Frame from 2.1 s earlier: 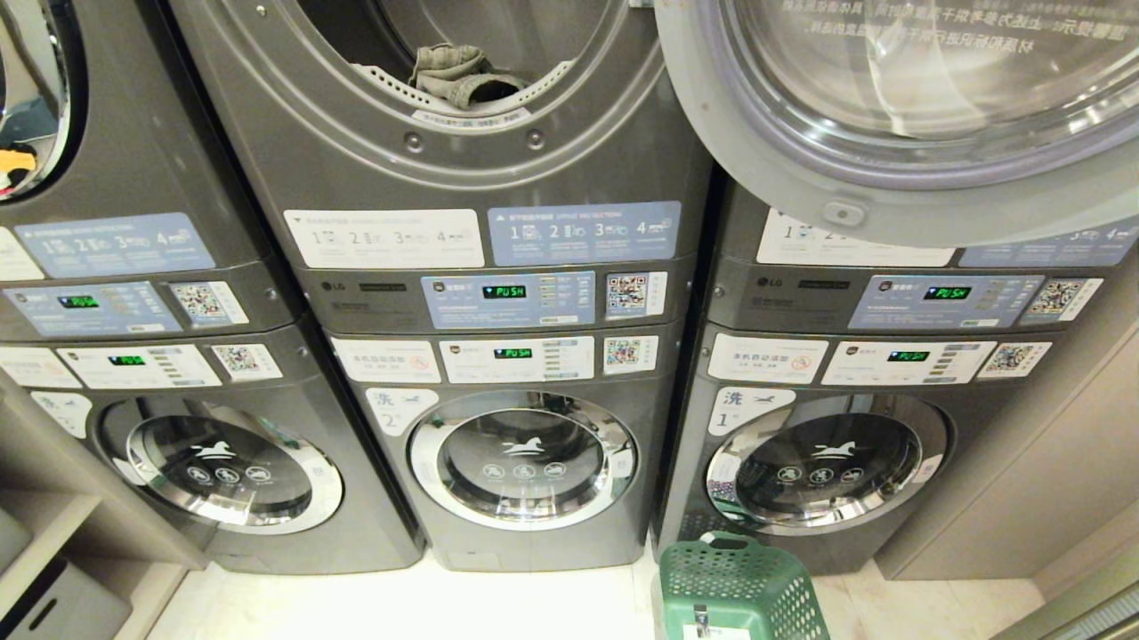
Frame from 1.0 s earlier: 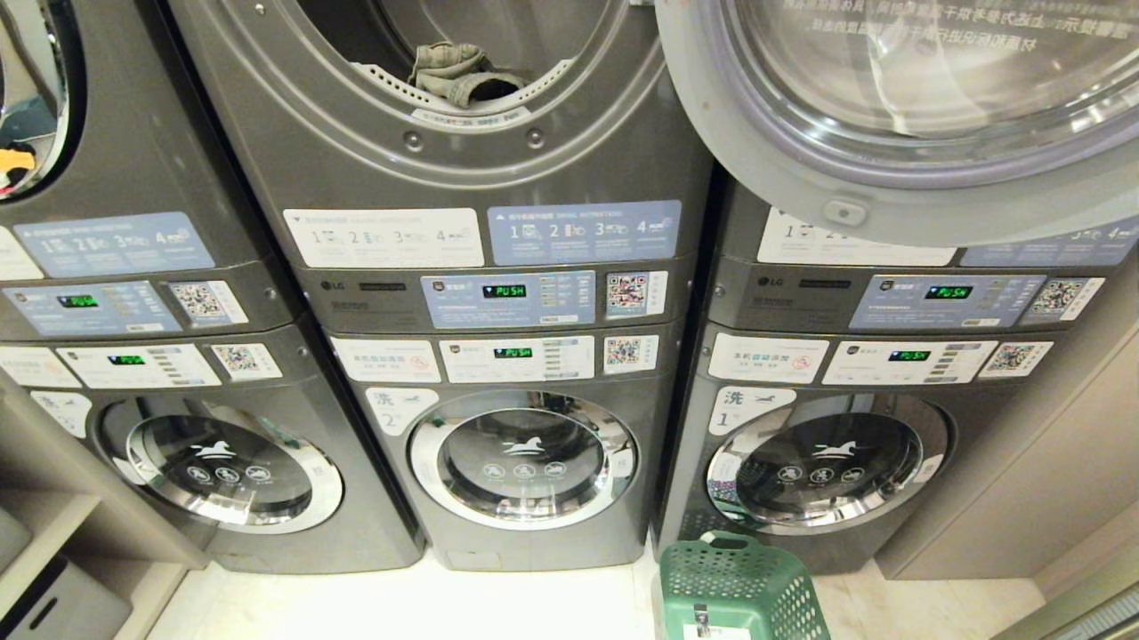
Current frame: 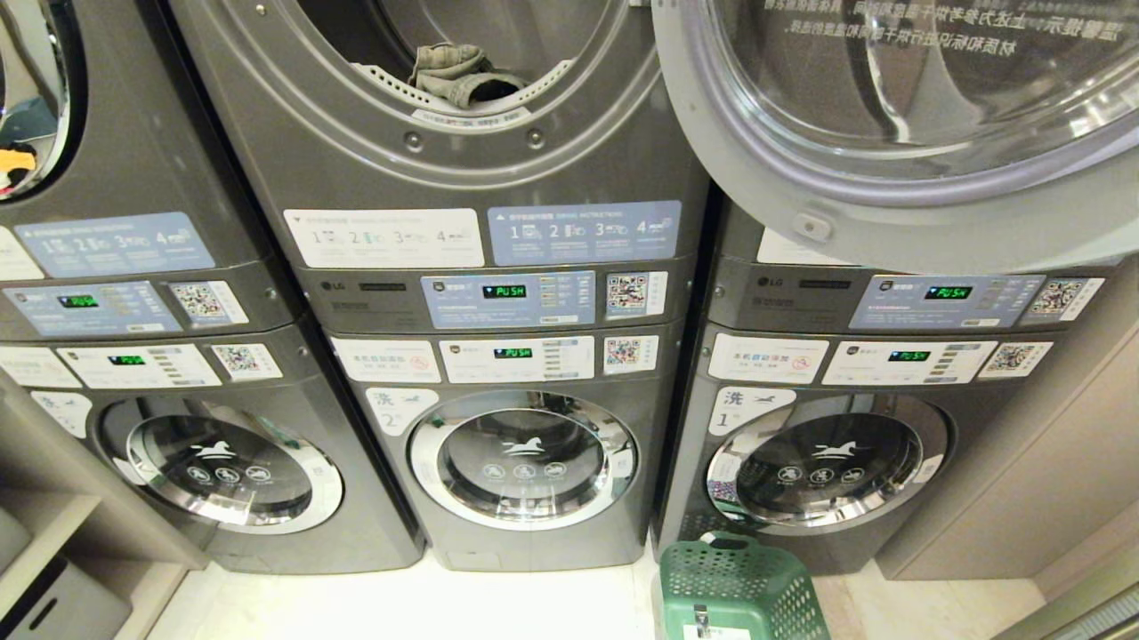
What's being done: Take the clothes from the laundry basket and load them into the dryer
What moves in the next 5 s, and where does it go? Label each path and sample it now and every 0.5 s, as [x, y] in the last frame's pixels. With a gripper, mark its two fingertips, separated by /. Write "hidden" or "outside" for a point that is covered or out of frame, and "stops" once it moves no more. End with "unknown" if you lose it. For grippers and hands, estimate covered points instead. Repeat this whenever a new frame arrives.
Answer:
round glass dryer door: [917, 60] [902, 68] [881, 76] [773, 84] [527, 78] [477, 63] [427, 47] [405, 38] [408, 36] [391, 39] [368, 50]
robot's right gripper: outside outside [1110, 107]/[1106, 108] [902, 20]/[898, 23] [601, 12]/[602, 14] [471, 53]/[474, 53] [491, 154]/[493, 154] [565, 96]/[568, 96] [785, 193]/[787, 193] [1034, 286]/[1037, 285] outside

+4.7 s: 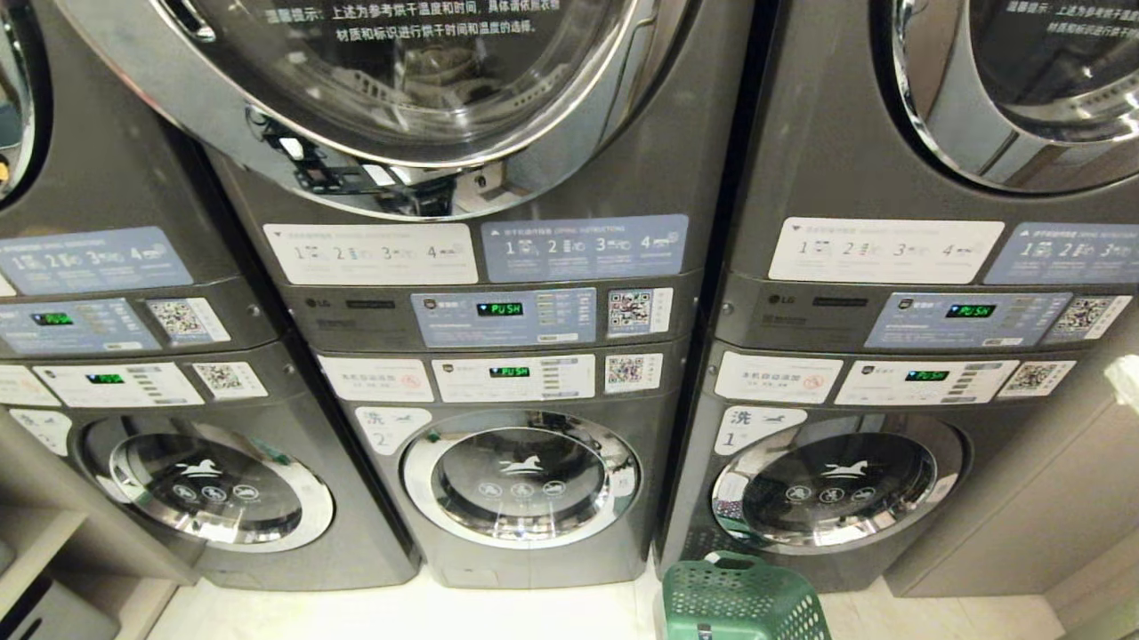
round glass dryer door: [383, 41] [355, 58] [331, 72] [315, 83] [311, 85] [311, 85] [311, 85] [314, 84] [321, 78] [331, 72] [339, 66]
robot's right gripper: [1123, 334]/[1126, 332] outside outside outside outside outside outside stops

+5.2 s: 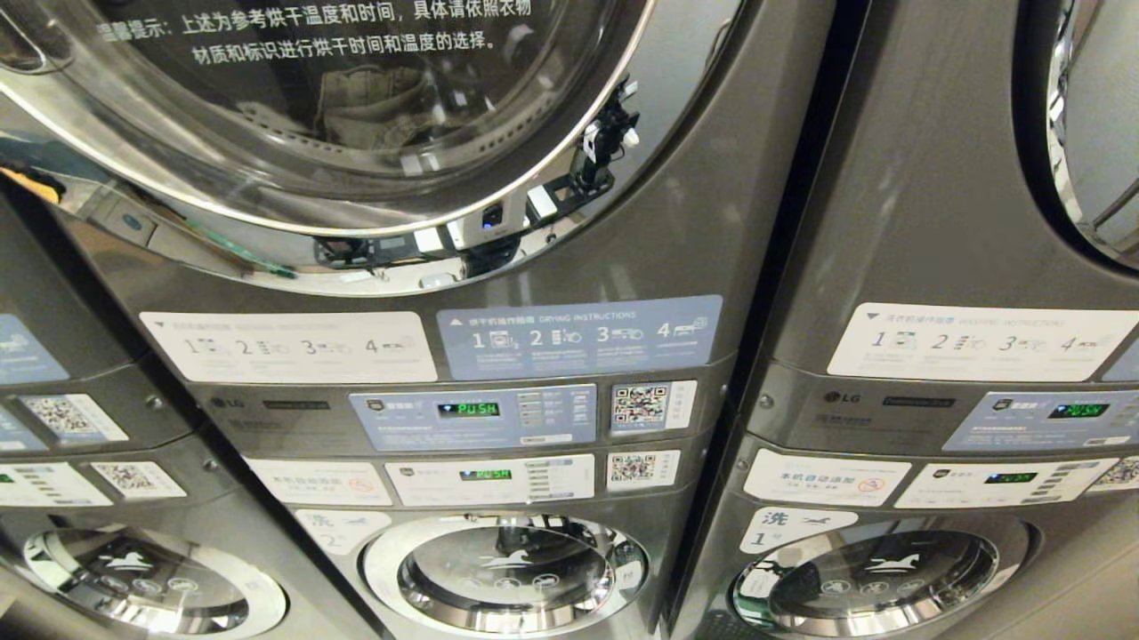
round glass dryer door: [342, 64] [350, 60] [358, 55] [365, 53] [371, 53] [375, 53] [376, 53] [369, 50] stops
robot's left gripper: outside outside outside outside outside outside [82, 0]/[87, 0] outside outside outside outside

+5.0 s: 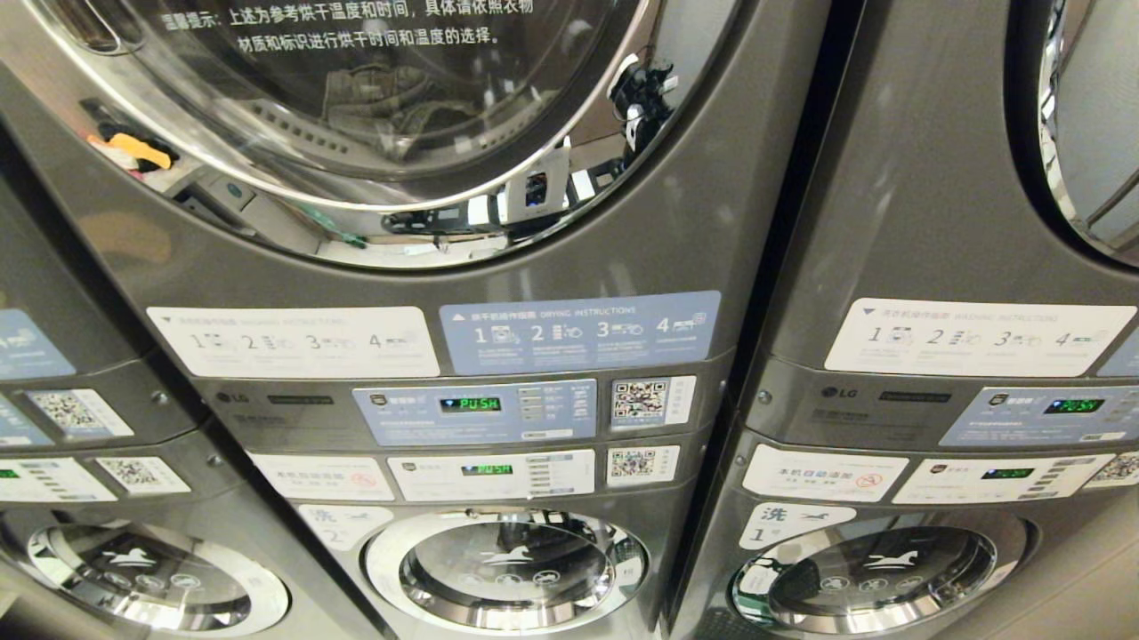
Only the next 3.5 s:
round glass dryer door: [367, 48] [367, 48] [367, 48] [367, 48] [406, 48] [537, 47] [602, 46] [609, 46]

